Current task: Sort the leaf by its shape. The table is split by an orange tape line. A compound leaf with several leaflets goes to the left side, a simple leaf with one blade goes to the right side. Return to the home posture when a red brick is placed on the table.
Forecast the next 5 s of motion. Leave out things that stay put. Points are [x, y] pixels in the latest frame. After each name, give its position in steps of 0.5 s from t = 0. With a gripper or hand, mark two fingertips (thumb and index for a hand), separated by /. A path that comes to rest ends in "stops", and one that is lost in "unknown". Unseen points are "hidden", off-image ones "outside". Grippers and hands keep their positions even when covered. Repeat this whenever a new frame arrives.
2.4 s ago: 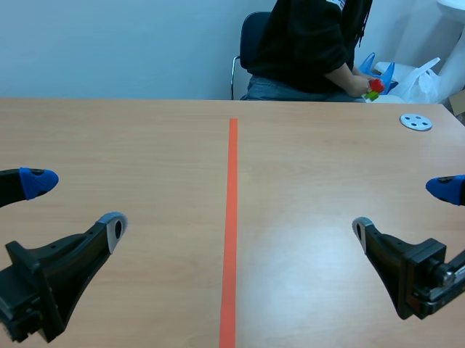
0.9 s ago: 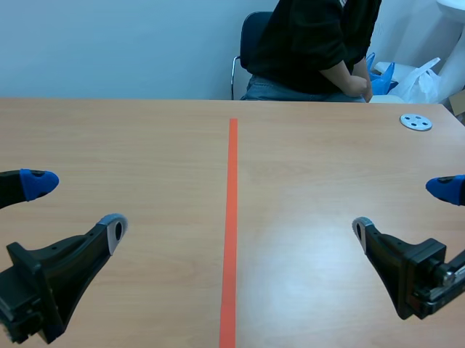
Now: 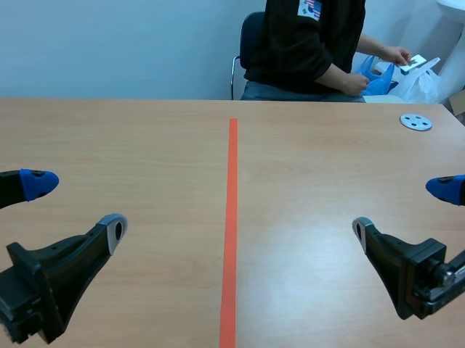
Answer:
white card with three-lobed leaf: [413, 64] [365, 53] [305, 67] [257, 158] [228, 212] stops
hand on the left: [368, 80]/[365, 87] [352, 58]/[363, 65] [300, 71]/[303, 83] [275, 160]/[232, 166] [263, 166]/[218, 170] [265, 97]/[257, 103] [260, 99]/[252, 106] stops
hand on the right: [405, 63]/[411, 59] [365, 47]/[363, 56] [365, 101]/[379, 106] outside outside [363, 103]/[373, 108] [363, 102]/[373, 108] outside outside outside outside
robot's left gripper: [51, 183]/[112, 214] [51, 183]/[112, 214] [51, 183]/[112, 214] [51, 183]/[112, 214] [51, 183]/[112, 214] [76, 192]/[131, 229] [123, 208]/[168, 240] [173, 197]/[213, 228] [210, 193]/[249, 226] [222, 200]/[243, 217] [228, 204]/[229, 205]

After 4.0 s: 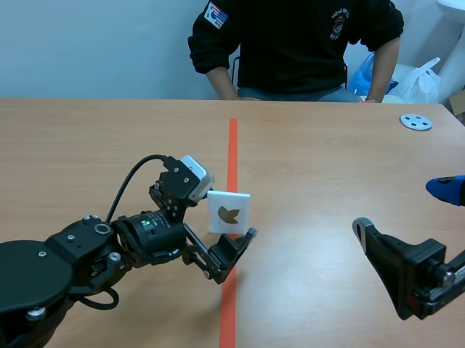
white card with three-lobed leaf: [228, 212] [228, 214] [228, 216] [216, 178] [129, 167] [73, 191] [59, 198] stops
hand on the left: [260, 100]/[252, 107] [260, 100]/[252, 107] [260, 100]/[252, 107] [260, 100]/[252, 107] [260, 100]/[252, 107] [260, 100]/[252, 107] [259, 100]/[252, 107] [259, 100]/[252, 107] [263, 102]/[256, 109] [275, 105]/[267, 112] [283, 106]/[275, 113]
hand on the right: outside outside outside outside outside outside outside outside [377, 84]/[381, 88] [365, 89]/[370, 93] [379, 97]/[383, 99]
robot's left gripper: [210, 193]/[249, 226] [222, 200]/[243, 217] [228, 204]/[229, 205] [222, 172]/[223, 172] [122, 156]/[123, 157] [63, 178]/[63, 178] [44, 180]/[47, 180] [25, 178]/[67, 174] [74, 139]/[123, 148] [110, 196]/[165, 224] [110, 206]/[168, 233]

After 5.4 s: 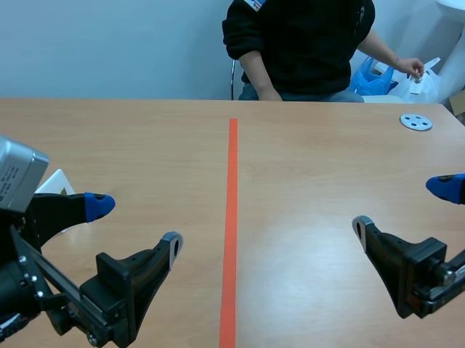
white card with star-shaped leaf: [416, 84] [404, 89] [355, 105] [306, 120] [230, 165] [227, 203] [225, 225] stops
hand on the left: [283, 104]/[276, 112] [282, 102]/[276, 109] [272, 110]/[268, 122] [262, 119]/[261, 134] [238, 147]/[217, 173] [253, 185]/[200, 197] [262, 165]/[215, 171] [261, 101]/[253, 108] stops
hand on the right: [417, 77]/[422, 75] [405, 81]/[416, 80] [389, 88]/[401, 89] [372, 96]/[386, 99] [357, 102]/[371, 107] outside outside [363, 106]/[373, 112] stops
robot's left gripper: [110, 206]/[168, 233] [110, 206]/[168, 233] [110, 206]/[168, 233] [110, 206]/[168, 233] [110, 206]/[168, 233] [110, 206]/[168, 233] [110, 207]/[168, 234] [110, 217]/[159, 248] [154, 226]/[194, 261] [192, 219]/[229, 249] [214, 213]/[240, 231]

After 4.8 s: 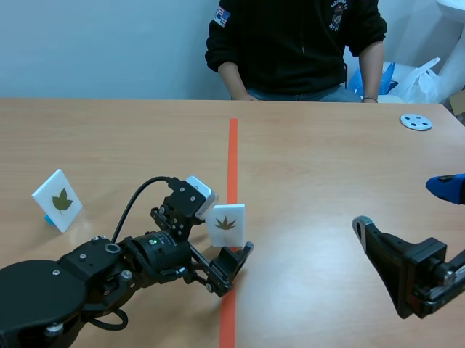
white card with star-shaped leaf: [225, 225] [225, 224] [225, 223] [224, 207] [139, 210] [71, 202] [58, 217] [44, 231] [45, 235] [46, 235] hidden
white card with fern leaf: hidden hidden hidden hidden hidden hidden hidden [412, 96] hidden hidden [307, 99]
hand on the left: [258, 101]/[250, 108] [262, 102]/[253, 109] [265, 103]/[256, 111] [267, 104]/[258, 112] [268, 104]/[259, 112] [269, 104]/[261, 112] [268, 103]/[260, 111] [266, 102]/[259, 110] [268, 102]/[260, 110] [268, 102]/[261, 110] [290, 100]/[281, 104]
hand on the right: [363, 106]/[372, 112] [369, 103]/[377, 107] [376, 101]/[382, 102] [374, 99]/[380, 101] [357, 90]/[361, 93] [359, 90]/[366, 92] [383, 91]/[389, 93] [406, 93]/[412, 93] [362, 97]/[368, 100] [336, 99]/[342, 102] [315, 92]/[315, 100]
robot's left gripper: [212, 215]/[245, 240] [221, 218]/[232, 227] [227, 223]/[228, 224] [227, 206]/[228, 207] [146, 216]/[146, 216] [71, 208]/[72, 208] [60, 224]/[61, 224] [44, 235]/[45, 235] [23, 234]/[61, 228] outside/[43, 174] [42, 160]/[106, 177]

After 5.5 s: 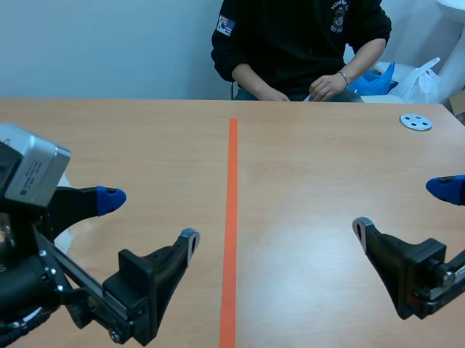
white card with fern leaf: [307, 100] [297, 61] [235, 199] [232, 210] [232, 212] [232, 212] [232, 212] [232, 212] [231, 213] [254, 200] [313, 164]
hand on the left: [290, 100]/[284, 104] [296, 75]/[294, 83] [253, 197]/[214, 212] [265, 200]/[196, 205] [262, 119]/[241, 127] [257, 100]/[250, 109] [256, 101]/[249, 109] [258, 101]/[250, 109] [263, 102]/[255, 110] [267, 103]/[259, 111] [271, 103]/[263, 111]
hand on the right: [310, 90]/[310, 100] [358, 101]/[377, 104] outside outside outside outside outside [373, 72]/[381, 73] [362, 82]/[367, 84] [353, 89]/[357, 91] [352, 88]/[359, 89]
robot's left gripper: [121, 200]/[185, 230] [122, 199]/[188, 226] [121, 192]/[187, 217] [121, 191]/[187, 216] [122, 192]/[188, 218] [122, 192]/[188, 218] [122, 192]/[188, 218] [122, 192]/[188, 218] [106, 186]/[171, 210] stops
robot's right gripper: [370, 223]/[440, 188] [370, 223]/[440, 188] [370, 223]/[440, 188] [370, 222]/[440, 188] [351, 200]/[414, 162] [294, 206]/[341, 173] [230, 217]/[273, 185] [214, 225]/[246, 197] [228, 209]/[239, 199] [232, 208]/[235, 205] [307, 153]/[310, 152]

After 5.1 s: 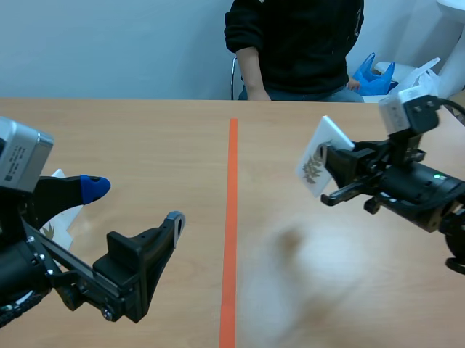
white card with fern leaf: [325, 157] [372, 168] [419, 180] [418, 191] stops
white card with oval leaflets: hidden hidden [381, 77] [412, 76] [368, 88] [315, 101] [312, 100] [305, 109] [277, 146] [248, 182] [231, 204]
hand on the left: [272, 104]/[264, 112] [277, 103]/[269, 111] [283, 102]/[275, 111] [279, 102]/[271, 111] [279, 102]/[272, 111] [281, 102]/[274, 111] [281, 102]/[274, 111] [278, 110]/[268, 118] [268, 147]/[244, 156] [258, 184]/[220, 193] [252, 206]/[205, 215]
hand on the right: [352, 88]/[359, 88] [362, 82]/[369, 79] [373, 76]/[378, 69] [409, 72]/[419, 64] [369, 86]/[378, 84] [321, 100]/[326, 104] [328, 100]/[333, 105] [367, 106]/[376, 111] outside outside outside
robot's left gripper: [106, 188]/[171, 213] [106, 189]/[171, 214] [106, 189]/[171, 214] [106, 189]/[171, 214] [106, 189]/[171, 214] [106, 189]/[171, 214] [106, 192]/[170, 219] [104, 194]/[168, 223] stops
robot's right gripper: [329, 148]/[332, 147] [431, 149]/[435, 149] [449, 168]/[453, 169] [427, 181]/[432, 181] [407, 171]/[453, 178] [413, 144]/outside [385, 162]/[464, 140] [355, 213]/[428, 183] [346, 221]/[417, 194] [345, 216]/[416, 189] [347, 207]/[417, 182]

